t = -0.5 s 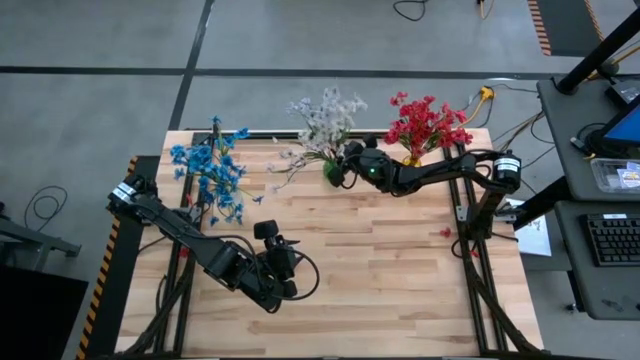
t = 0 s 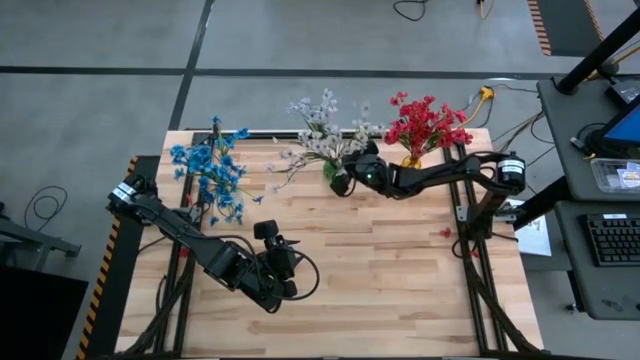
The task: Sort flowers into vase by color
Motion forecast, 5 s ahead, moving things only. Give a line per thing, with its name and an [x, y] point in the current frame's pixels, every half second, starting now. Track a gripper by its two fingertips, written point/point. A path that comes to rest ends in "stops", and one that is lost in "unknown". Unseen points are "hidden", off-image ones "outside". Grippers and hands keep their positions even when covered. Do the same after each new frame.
robot's left gripper: [299, 242]/[303, 254] [299, 241]/[303, 254] [298, 264]/[300, 277] [264, 325]/[262, 341] [251, 343]/[249, 358] [248, 337]/[246, 353] [283, 333]/[280, 348] [280, 338]/[276, 352] [224, 350]/[211, 357] [212, 321]/[199, 327] [209, 317]/[196, 323]
robot's right gripper: [331, 161]/[340, 151] [336, 175]/[347, 160] [339, 194]/[349, 177] [358, 245]/[359, 223] [391, 267]/[387, 245] [392, 272]/[387, 250] [404, 268]/[396, 245] [405, 269]/[397, 246] [405, 269]/[397, 246] [414, 275]/[402, 251] [411, 260]/[401, 237]

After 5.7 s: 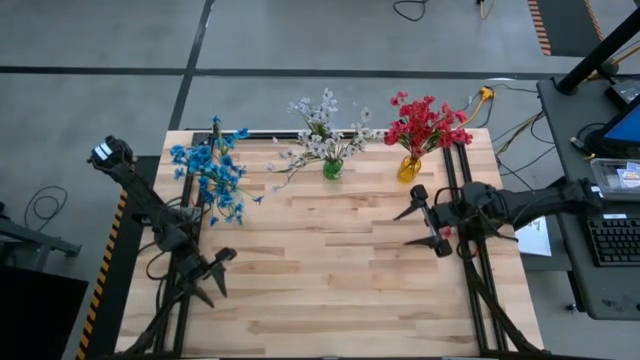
robot's left gripper: [224, 300]/[213, 309] [228, 290]/[217, 299] [224, 286]/[213, 295] [225, 285]/[215, 294] [226, 286]/[216, 295] stops
robot's right gripper: [403, 244]/[394, 222] [408, 232]/[399, 210] [415, 242]/[406, 221] [408, 236]/[400, 216] stops

